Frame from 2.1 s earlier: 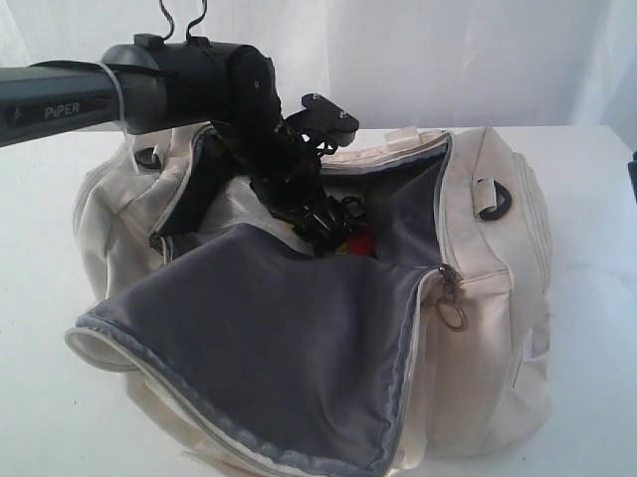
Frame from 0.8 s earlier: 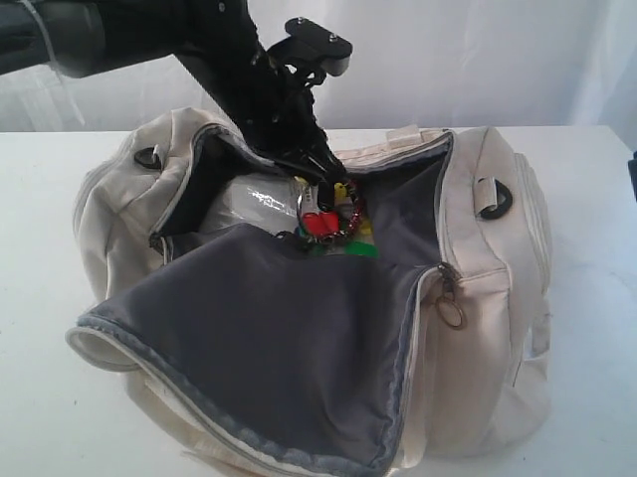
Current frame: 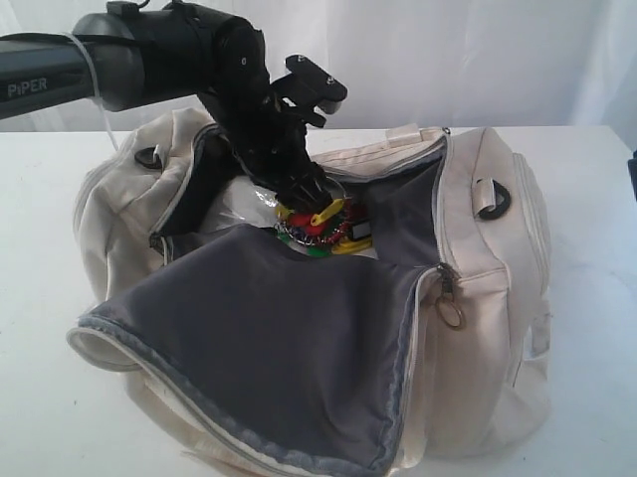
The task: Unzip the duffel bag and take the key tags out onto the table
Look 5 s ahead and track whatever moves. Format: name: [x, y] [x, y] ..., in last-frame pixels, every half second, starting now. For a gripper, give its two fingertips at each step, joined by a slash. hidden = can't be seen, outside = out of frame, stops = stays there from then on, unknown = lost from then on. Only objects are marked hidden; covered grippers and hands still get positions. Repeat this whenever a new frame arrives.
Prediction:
ring of colourful key tags: [323, 225] [320, 225] [312, 216] [252, 205] [123, 249] [78, 302] [111, 307] [121, 313] [121, 316] [121, 319] [111, 330]
robot's left gripper: [307, 152]/[347, 180] [319, 163]/[351, 184] [321, 144]/[328, 149] [275, 111]/[283, 117] [123, 109]/[133, 117] [101, 207]/[111, 213] [150, 218]/[159, 223] [190, 220]/[198, 224] [241, 216]/[248, 220] [180, 236]/[187, 241] [112, 278]/[121, 283]

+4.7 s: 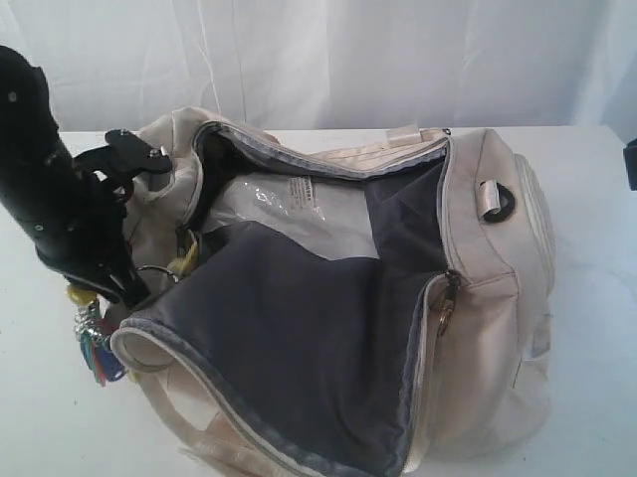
ring of colourful key tags: [121, 320] [105, 337] [91, 354] [90, 370] [89, 374] [86, 384] stops
robot's left gripper: [154, 253]/[161, 258] [96, 293]/[104, 298] [118, 295]/[124, 300] [105, 271]/[143, 295] [98, 243]/[140, 265] [82, 185]/[122, 203] [77, 141]/[81, 143] outside outside outside outside
robot's right gripper: [635, 158]/[635, 158] [635, 158]/[635, 158] [635, 158]/[635, 158] [635, 158]/[635, 158] [635, 158]/[635, 158] [634, 157]/[634, 157] [634, 157]/[634, 157] [635, 128]/[635, 128] [635, 123]/[635, 123] stops

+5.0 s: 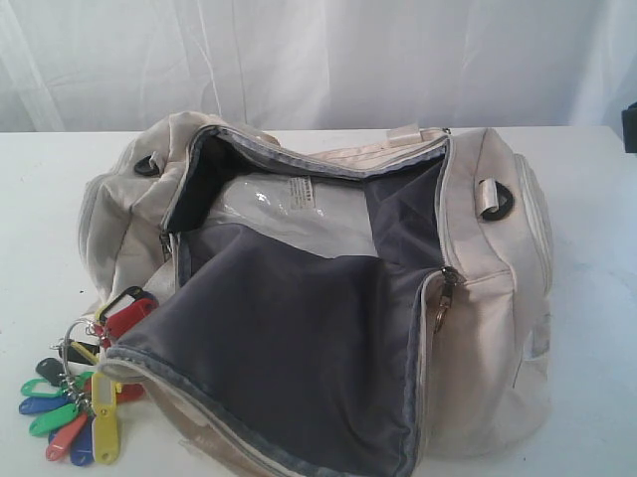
ring of colourful key tags: [86, 386] [76, 397] [64, 411] [65, 415] stops
robot's right gripper: [635, 122]/[635, 122] [635, 120]/[635, 120] [635, 119]/[635, 119] [635, 119]/[635, 119] [635, 119]/[635, 119] [635, 119]/[635, 119] [635, 119]/[635, 119] [635, 119]/[635, 119] [635, 119]/[635, 119] [635, 119]/[635, 119] outside

